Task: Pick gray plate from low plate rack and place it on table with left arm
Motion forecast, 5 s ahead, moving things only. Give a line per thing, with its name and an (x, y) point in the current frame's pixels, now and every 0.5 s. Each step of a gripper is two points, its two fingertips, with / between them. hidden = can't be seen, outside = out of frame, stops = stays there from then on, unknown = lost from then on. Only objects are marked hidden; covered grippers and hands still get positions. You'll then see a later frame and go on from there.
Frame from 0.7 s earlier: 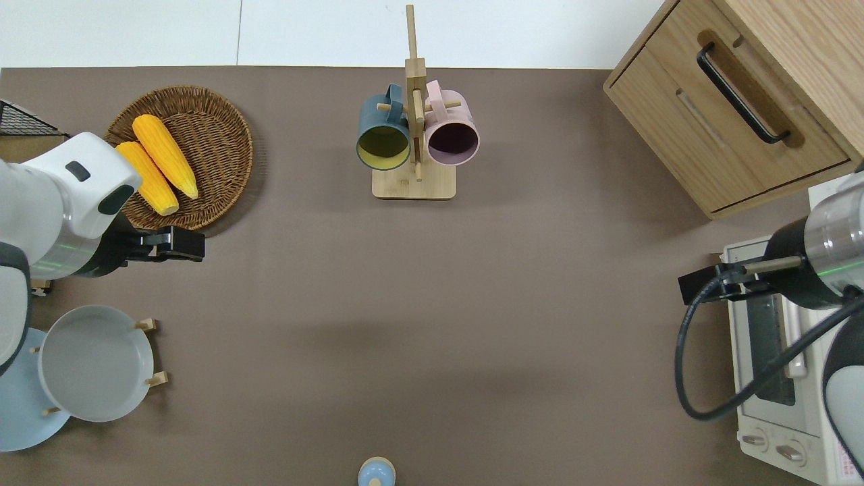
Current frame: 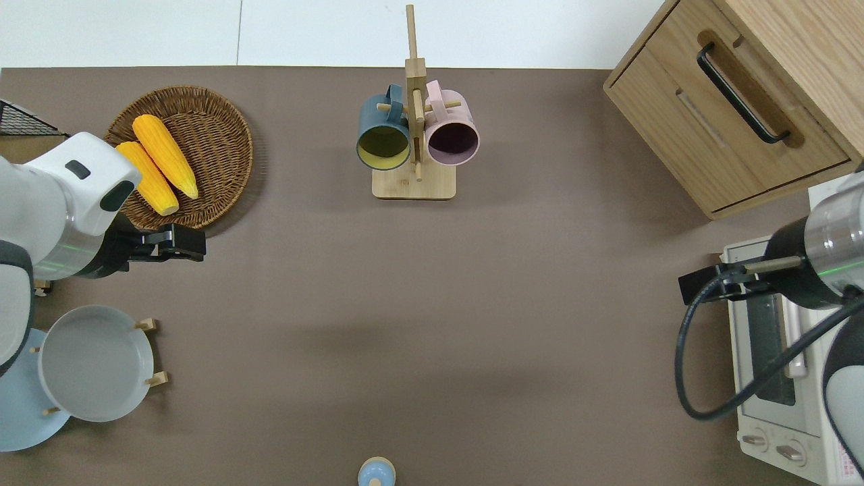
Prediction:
gray plate: (96, 363) (96, 363) (96, 363) (96, 363) (96, 363) (96, 363) (82, 358) (85, 354) (145, 348) (226, 341) (263, 341)
robot's left gripper: (197, 254)/(129, 264) (187, 262)/(118, 272) (129, 295)/(51, 296) (67, 334)/outside (62, 371)/outside (55, 374)/(37, 374) (52, 369)/(41, 369) (12, 363)/(1, 364) (104, 356)/(95, 357) (192, 341)/(185, 343) (226, 345)/(217, 347)

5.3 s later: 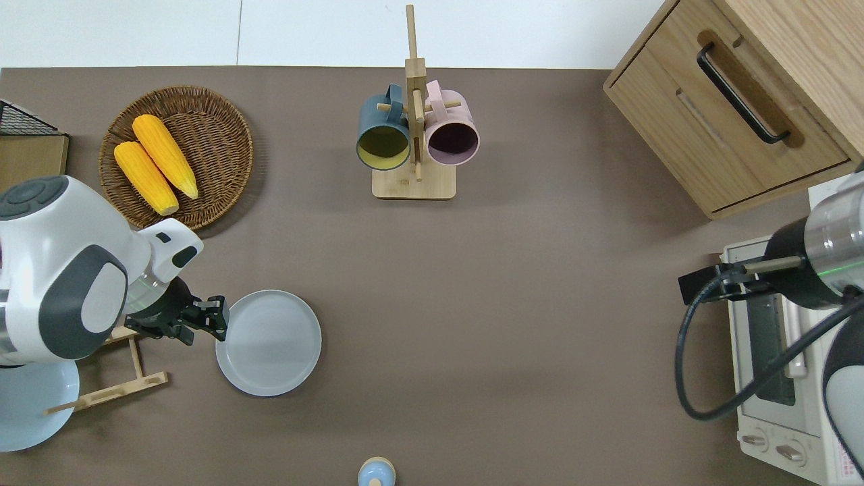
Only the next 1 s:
robot's left gripper: (221, 336)/(193, 340) (199, 296)/(140, 304) (165, 257)/(99, 266)

